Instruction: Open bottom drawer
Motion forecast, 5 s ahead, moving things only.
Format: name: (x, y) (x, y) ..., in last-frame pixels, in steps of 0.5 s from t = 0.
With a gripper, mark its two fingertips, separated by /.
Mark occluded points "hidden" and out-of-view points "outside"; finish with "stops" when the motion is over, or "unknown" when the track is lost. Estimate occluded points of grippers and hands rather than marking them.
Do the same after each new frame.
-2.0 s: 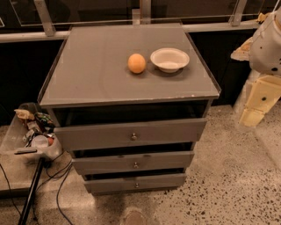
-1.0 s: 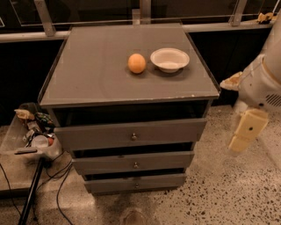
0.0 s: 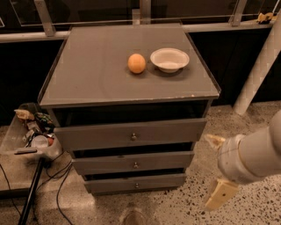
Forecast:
robot gripper: (205, 137)/(208, 208) (193, 146)/(189, 206) (190, 146)/(187, 205) (187, 151)/(185, 207) (184, 157)/(184, 209) (180, 162)/(181, 210) (174, 167)/(174, 211) (172, 167)/(172, 211) (169, 169)/(169, 212) (169, 172)/(168, 213) (168, 175)/(167, 214)

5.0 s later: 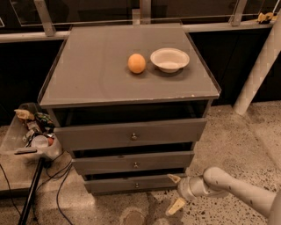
robot gripper: (168, 175)/(167, 214) (166, 176)/(165, 214) (165, 176)/(163, 212) (165, 173)/(163, 209) (166, 172)/(162, 207) (167, 171)/(162, 206) (167, 169)/(160, 202) (166, 170)/(158, 199) (166, 170)/(158, 197) (166, 170)/(158, 196) (163, 172)/(158, 189)

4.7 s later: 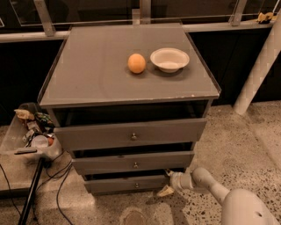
grey wooden drawer: (135, 183) (135, 184) (135, 186) (135, 186) (134, 188) (135, 189) stops
robot gripper: (166, 170)/(158, 195) (161, 172)/(158, 186) (159, 175)/(157, 185) (159, 176)/(158, 185) (159, 179)/(158, 189) (160, 182)/(159, 193) (161, 183)/(159, 194) (161, 183)/(159, 195) (162, 181)/(160, 196) (164, 177)/(160, 200) (165, 180)/(162, 201)

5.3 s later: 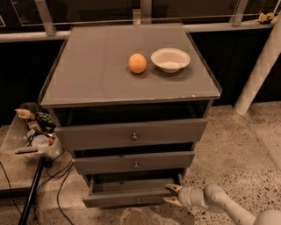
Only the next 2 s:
grey wooden drawer: (135, 190) (135, 194) (135, 196) stops
robot gripper: (166, 185)/(164, 199) (167, 196)/(167, 203) (168, 201)/(168, 209) stops

